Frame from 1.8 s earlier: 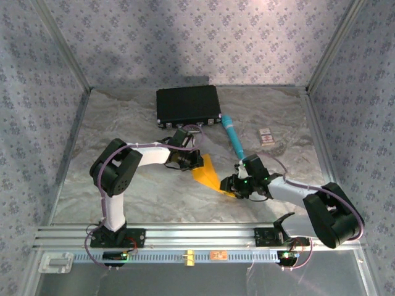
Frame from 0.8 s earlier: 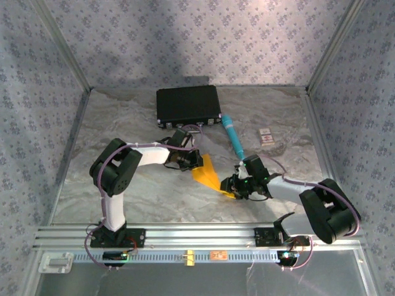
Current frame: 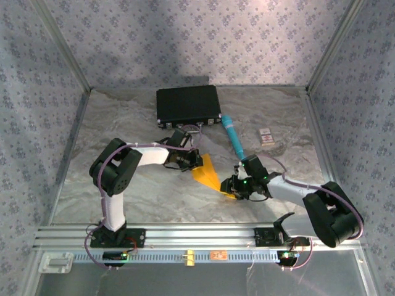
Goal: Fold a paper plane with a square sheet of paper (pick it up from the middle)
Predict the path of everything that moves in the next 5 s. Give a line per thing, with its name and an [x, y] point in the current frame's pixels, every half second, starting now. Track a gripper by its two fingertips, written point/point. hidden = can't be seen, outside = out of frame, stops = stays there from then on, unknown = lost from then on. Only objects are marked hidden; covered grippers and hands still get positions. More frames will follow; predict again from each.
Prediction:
orange folded paper: [208, 175] [208, 175] [208, 175] [208, 175] [208, 175] [208, 174] [208, 173] [215, 160] [217, 158] [216, 164] [214, 170]
robot's left gripper: [202, 166]/[202, 166] [202, 166]/[202, 166] [202, 166]/[202, 166] [202, 166]/[202, 166] [202, 166]/[203, 166] [202, 166]/[203, 166] [202, 166]/[203, 166] [197, 158]/[203, 156] [175, 153]/[183, 150] [158, 154]/[168, 150] [154, 156]/[164, 150]
robot's right gripper: [220, 191]/[225, 194] [218, 191]/[223, 194] [220, 191]/[226, 194] [219, 192]/[224, 194] [217, 187]/[222, 190] [215, 182]/[219, 185] [217, 182]/[218, 182] [223, 174]/[223, 174] [238, 167]/[239, 167] [225, 175]/[227, 174] [210, 187]/[215, 183]

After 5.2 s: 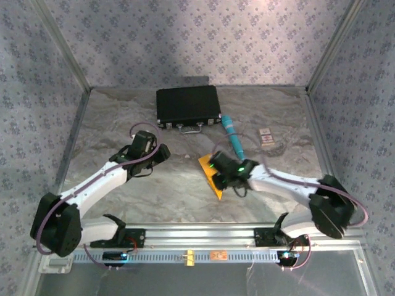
robot's left gripper: [157, 157]/[166, 152] [172, 161]/[178, 157] [182, 161]/[187, 158] [186, 162]/[190, 160] [204, 158]/[208, 156] [213, 161]/[216, 161] [208, 170]/[210, 169] stops
robot's right gripper: [217, 182]/[222, 179] [218, 180]/[219, 180] [213, 182]/[214, 183] [211, 179]/[213, 181] [225, 170]/[227, 172] [225, 172]/[228, 174] [224, 172]/[230, 176] [222, 175]/[227, 179] [219, 172]/[224, 176] [219, 171]/[223, 174] [217, 169]/[221, 172]

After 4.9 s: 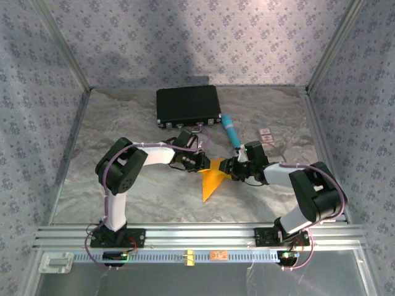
orange folded paper: [213, 176] [213, 176] [213, 176] [213, 174] [214, 171] stops
robot's left gripper: [208, 169]/[210, 169] [208, 170]/[210, 169] [208, 169]/[210, 169] [204, 169]/[210, 167] [206, 169]/[212, 170] [205, 180]/[212, 185] [202, 181]/[207, 185] [203, 182]/[206, 185] stops

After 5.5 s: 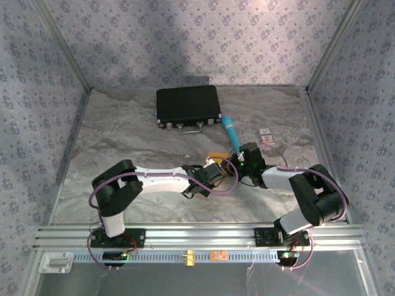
robot's left gripper: [202, 182]/[205, 184] [203, 182]/[206, 184] [204, 183]/[206, 184] [203, 182]/[205, 183] [204, 182]/[204, 182] [207, 184]/[208, 184] stops
robot's right gripper: [219, 166]/[220, 166] [219, 166]/[220, 166] [220, 165]/[222, 168] [227, 164]/[230, 168] [227, 165]/[230, 168] [226, 166]/[228, 168] [227, 168]/[229, 169] [222, 170]/[223, 171] [215, 170]/[216, 170] stops

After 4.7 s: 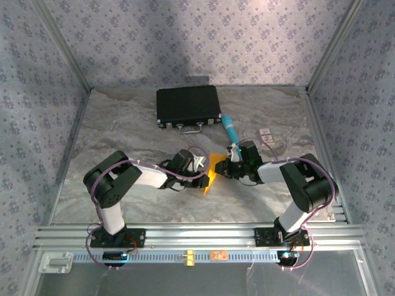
robot's left gripper: [210, 184]/[210, 184] [210, 184]/[210, 184] [210, 184]/[210, 184] [210, 186]/[211, 186] [210, 189]/[210, 189] [209, 192]/[211, 192] [210, 194]/[211, 195] [201, 191]/[206, 192] [212, 175]/[212, 175] [215, 182]/[215, 182] [215, 187]/[215, 187]

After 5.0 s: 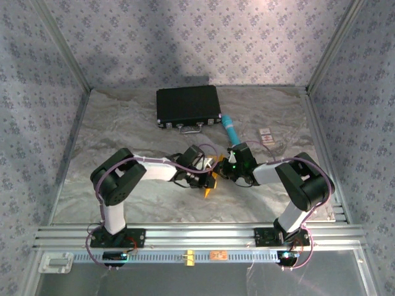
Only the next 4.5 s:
robot's left gripper: [215, 187]/[215, 187] [213, 190]/[214, 190] [210, 197]/[211, 197] [204, 198]/[204, 198] [210, 177]/[211, 177] [215, 181]/[215, 181] [212, 185]/[213, 185] [212, 186]/[212, 186] [211, 182]/[212, 182] [210, 182]/[212, 182]

